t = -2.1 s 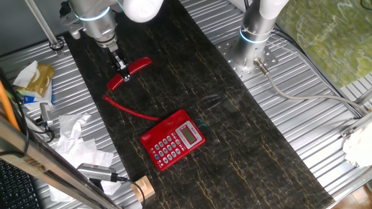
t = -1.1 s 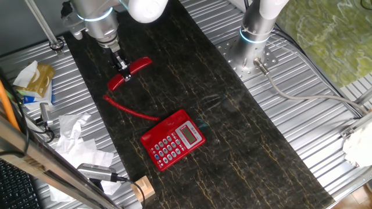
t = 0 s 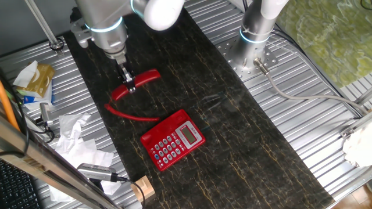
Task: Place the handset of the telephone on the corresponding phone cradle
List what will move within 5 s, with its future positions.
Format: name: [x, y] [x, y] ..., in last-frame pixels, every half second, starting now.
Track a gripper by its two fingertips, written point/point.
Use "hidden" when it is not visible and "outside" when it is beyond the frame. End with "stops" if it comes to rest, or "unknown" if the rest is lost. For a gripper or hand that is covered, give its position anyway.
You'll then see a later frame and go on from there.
red telephone handset: [135, 84] [140, 92] [145, 98] [149, 102] [150, 105] [151, 109] [154, 112] stops
gripper: [131, 90]/[127, 82] [136, 98]/[132, 89] [140, 104]/[136, 96] [144, 109]/[140, 100] [146, 112]/[142, 103] [146, 116]/[142, 106] [149, 118]/[145, 109] stops

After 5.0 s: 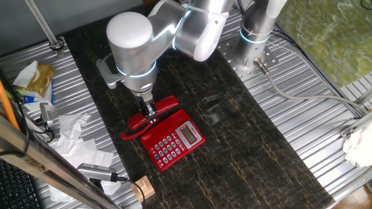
red telephone handset: [153, 112] [153, 112] [152, 112] [152, 112] [153, 112] [152, 111] [152, 111] [154, 112] [158, 116] [159, 118] [159, 119]
gripper: [149, 119]/[144, 110] [150, 119]/[144, 110] [150, 119]/[144, 110] [149, 119]/[144, 110] [150, 119]/[144, 110] [150, 119]/[143, 111] [151, 119]/[143, 111] [151, 119]/[145, 111] [156, 124]/[150, 115] [156, 125]/[150, 117] [156, 127]/[150, 119]

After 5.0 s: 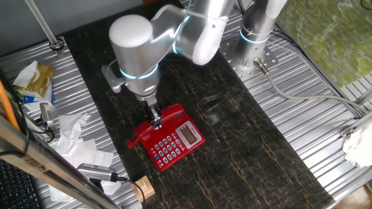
gripper: [156, 126]/[150, 118] [157, 128]/[151, 119] [157, 130]/[152, 121] [157, 131]/[152, 122] [157, 131]/[152, 122] [157, 131]/[151, 123] [157, 132]/[152, 124] stops

